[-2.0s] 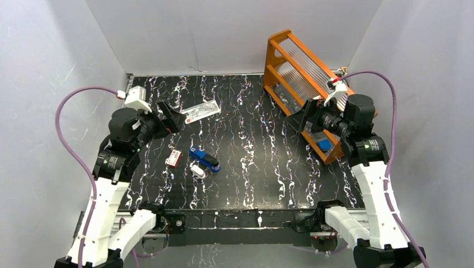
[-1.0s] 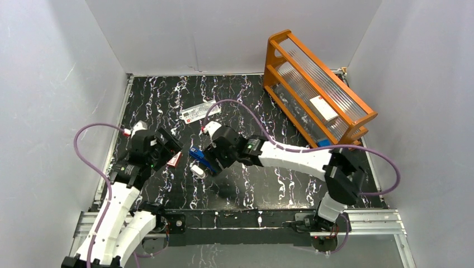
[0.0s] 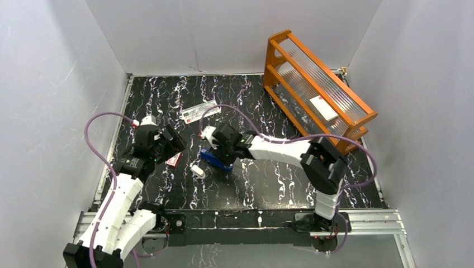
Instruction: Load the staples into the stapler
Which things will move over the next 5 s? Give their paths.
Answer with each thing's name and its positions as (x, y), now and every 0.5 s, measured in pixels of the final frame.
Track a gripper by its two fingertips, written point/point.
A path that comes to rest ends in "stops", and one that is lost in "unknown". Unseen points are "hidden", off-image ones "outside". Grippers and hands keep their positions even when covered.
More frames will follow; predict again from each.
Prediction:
blue stapler: (216, 160) (228, 169) (229, 172) (229, 172) (229, 172) (234, 169) (239, 166) (237, 166) (237, 167) (237, 166) (233, 161)
robot's left gripper: (172, 151)/(187, 143) (184, 135)/(199, 131) (214, 131)/(224, 143) (244, 168)/(241, 182) (247, 167)/(243, 179) (245, 171)/(244, 175) (251, 163)/(250, 167) (248, 160)/(247, 165) (242, 156)/(242, 160) (237, 151)/(238, 156) (229, 148)/(231, 153)
robot's right gripper: (222, 163)/(226, 157) (236, 175)/(240, 166) (246, 175)/(256, 164) (263, 170)/(274, 166) (262, 173)/(273, 170) (259, 174)/(270, 172) (254, 173)/(261, 174) (252, 168)/(255, 169) (255, 168)/(257, 169) (256, 165)/(258, 166) (261, 169)/(263, 170)

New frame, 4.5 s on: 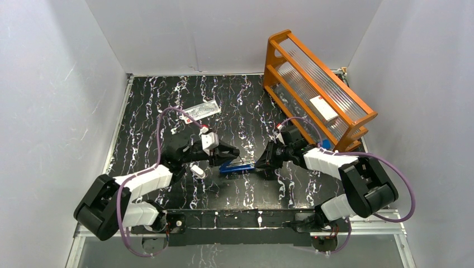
blue stapler: (237, 166) (233, 161) (232, 159) (233, 159) (234, 158) (236, 154) (239, 150) (240, 148) (240, 146) (243, 160) (241, 170)
robot's left gripper: (237, 151)/(238, 156) (229, 148)/(231, 153) (231, 151)/(233, 156) (234, 153)/(235, 157) (235, 148)/(235, 153) (224, 138)/(225, 143) (214, 132)/(215, 136) (210, 135)/(211, 139) (207, 137)/(209, 140) (202, 130)/(207, 140) (197, 127)/(204, 132)
robot's right gripper: (256, 165)/(258, 166) (260, 169)/(263, 170) (251, 153)/(261, 152) (244, 154)/(253, 154) (246, 157)/(249, 158) (252, 152)/(253, 152) (262, 140)/(263, 141) (266, 139)/(267, 140) (268, 138)/(269, 139) (268, 141)/(269, 142) (267, 143)/(269, 144)

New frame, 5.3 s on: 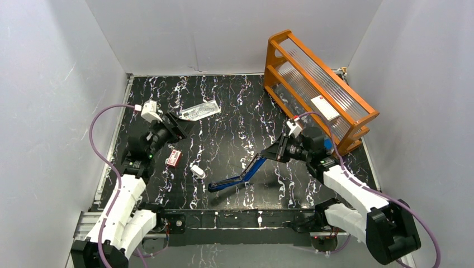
blue stapler: (238, 175) (234, 175) (233, 176) (234, 176) (236, 176) (237, 175) (237, 167) (237, 156) (240, 147) (241, 138) (241, 138)
robot's left gripper: (186, 125)/(195, 122) (188, 169)/(199, 157) (195, 185)/(205, 172) (201, 185)/(211, 173) (207, 175)/(213, 168) (210, 171)/(212, 168) (210, 161)/(212, 159) (214, 140)/(218, 140) (222, 121)/(225, 121) (223, 116)/(227, 116) (207, 106)/(217, 107)
robot's right gripper: (260, 153)/(261, 153) (257, 160)/(258, 161) (260, 163)/(261, 164) (264, 168)/(265, 169) (265, 172)/(266, 174) (265, 173)/(266, 174) (266, 175)/(269, 179) (266, 173)/(273, 178) (263, 162)/(272, 164) (263, 156)/(274, 157) (262, 155)/(274, 156)

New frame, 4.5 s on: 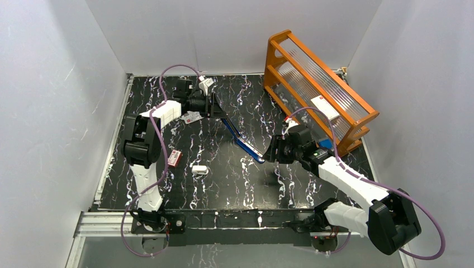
red and white staple box: (173, 158) (173, 158) (173, 158) (173, 158) (173, 158) (173, 158) (173, 158) (175, 160) (188, 158) (209, 152) (217, 156)
robot's left gripper: (223, 116)/(227, 116) (208, 106)/(218, 108) (189, 121)/(202, 130) (207, 154)/(212, 169) (191, 144)/(206, 154) (163, 166)/(178, 154) (166, 157)/(182, 152) (171, 155)/(182, 155) (184, 157)/(191, 159) (216, 148)/(221, 152) (225, 155)/(234, 166)
robot's right gripper: (263, 156)/(274, 157) (262, 155)/(274, 156) (257, 154)/(268, 153) (255, 153)/(265, 153) (253, 156)/(264, 156) (234, 152)/(245, 149) (236, 155)/(247, 152) (237, 157)/(248, 154) (239, 155)/(250, 152) (253, 154)/(265, 153) (258, 158)/(270, 156)

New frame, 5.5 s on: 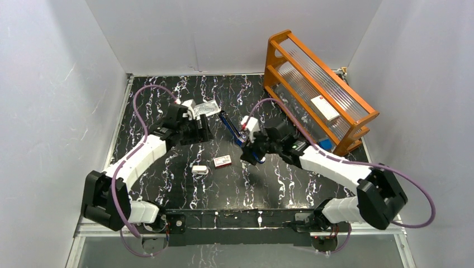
robot's left gripper: (200, 140)/(214, 138) (202, 152)/(210, 145) (204, 153)/(210, 146) (204, 160)/(211, 152) (211, 162)/(215, 158) (213, 161)/(216, 158) (215, 160)/(217, 158) stops
robot's right gripper: (240, 158)/(246, 146) (226, 165)/(224, 151) (224, 168)/(220, 157) (223, 168)/(220, 158) (220, 166)/(218, 158) (219, 164)/(217, 156) (220, 163)/(218, 155) (220, 164)/(219, 156) (222, 167)/(219, 151) (232, 164)/(230, 152) (232, 163)/(230, 153)

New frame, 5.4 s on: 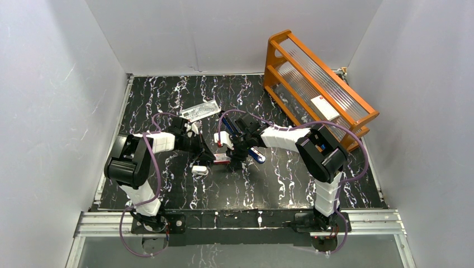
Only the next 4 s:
red and white staple box: (221, 158) (212, 156) (201, 154) (194, 153) (194, 153) (194, 153) hidden hidden hidden
robot's left gripper: (216, 159)/(216, 159) (208, 156)/(208, 156) (191, 151)/(191, 151) (177, 147)/(187, 141) (171, 144)/(185, 138) (205, 153)/(216, 159) (201, 163)/(206, 175) (204, 164)/(206, 171) (204, 169)/(205, 171)
robot's right gripper: (231, 161)/(230, 153) (231, 161)/(230, 153) (229, 157)/(228, 150) (226, 159)/(225, 145) (226, 149)/(232, 132) (237, 160)/(249, 149) (243, 154)/(257, 145) stops

